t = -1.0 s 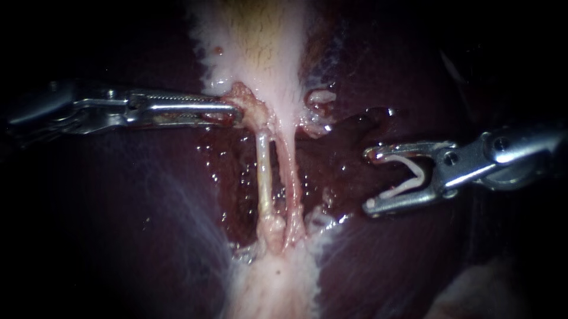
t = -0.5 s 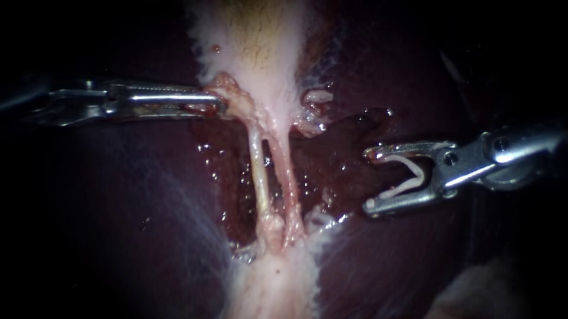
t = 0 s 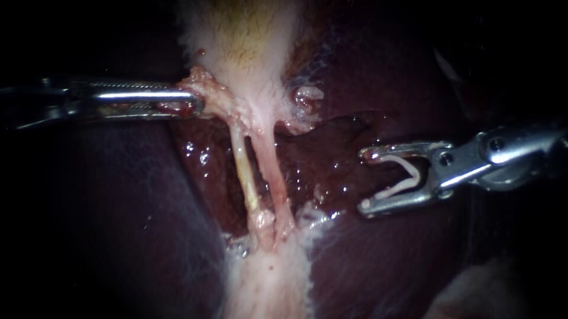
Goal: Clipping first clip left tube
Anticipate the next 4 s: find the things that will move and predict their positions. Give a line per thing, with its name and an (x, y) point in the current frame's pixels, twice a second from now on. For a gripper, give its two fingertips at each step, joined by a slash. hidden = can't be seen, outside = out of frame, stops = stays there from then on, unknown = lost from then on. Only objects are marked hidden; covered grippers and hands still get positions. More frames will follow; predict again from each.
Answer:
white surgical clip: (392, 177) (342, 202) (318, 201) (295, 199) (273, 203) (256, 227) (249, 256) (247, 268) (247, 267)
gallbladder neck tissue: (216, 96) (216, 96) (216, 97) (216, 98) (216, 99) (217, 101) (216, 104) stops
pale yellow tube: (244, 171) (244, 171) (243, 171) (242, 172) (241, 173) (241, 180) (240, 195) (238, 206) (239, 206)
right gripper: (359, 154)/(359, 209) (309, 179)/(308, 235) (291, 178)/(287, 233) (273, 178)/(265, 231) (254, 182)/(245, 234) (231, 207)/(228, 256) (218, 237)/(222, 287) (214, 251)/(221, 299) (214, 253)/(220, 294)

